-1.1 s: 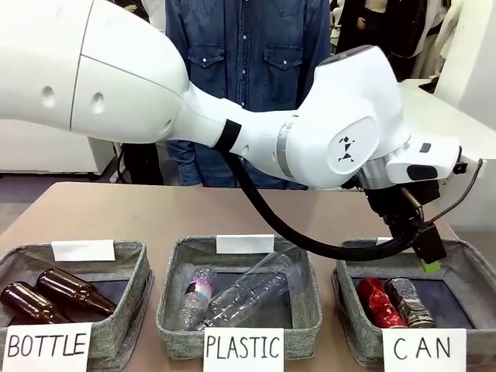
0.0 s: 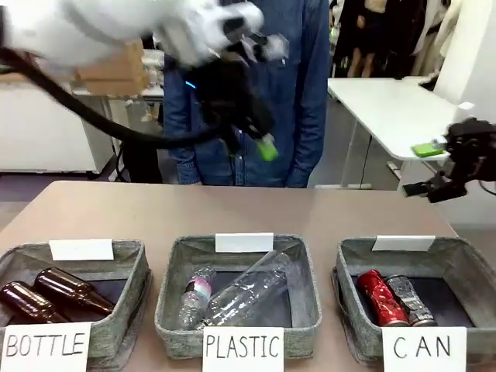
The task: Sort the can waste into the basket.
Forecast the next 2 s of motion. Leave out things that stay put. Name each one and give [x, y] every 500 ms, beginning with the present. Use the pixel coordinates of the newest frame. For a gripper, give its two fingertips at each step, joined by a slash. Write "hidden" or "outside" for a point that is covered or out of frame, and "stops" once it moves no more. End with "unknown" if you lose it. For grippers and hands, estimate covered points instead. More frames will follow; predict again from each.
robot's left gripper: [273, 160]/[243, 154] [158, 140]/[133, 164] [34, 101]/[52, 153] [60, 105]/[69, 153] [57, 104]/[66, 153]
robot's right gripper: [407, 192]/[416, 154] [357, 188]/[356, 144] [358, 161]/[361, 113] stops

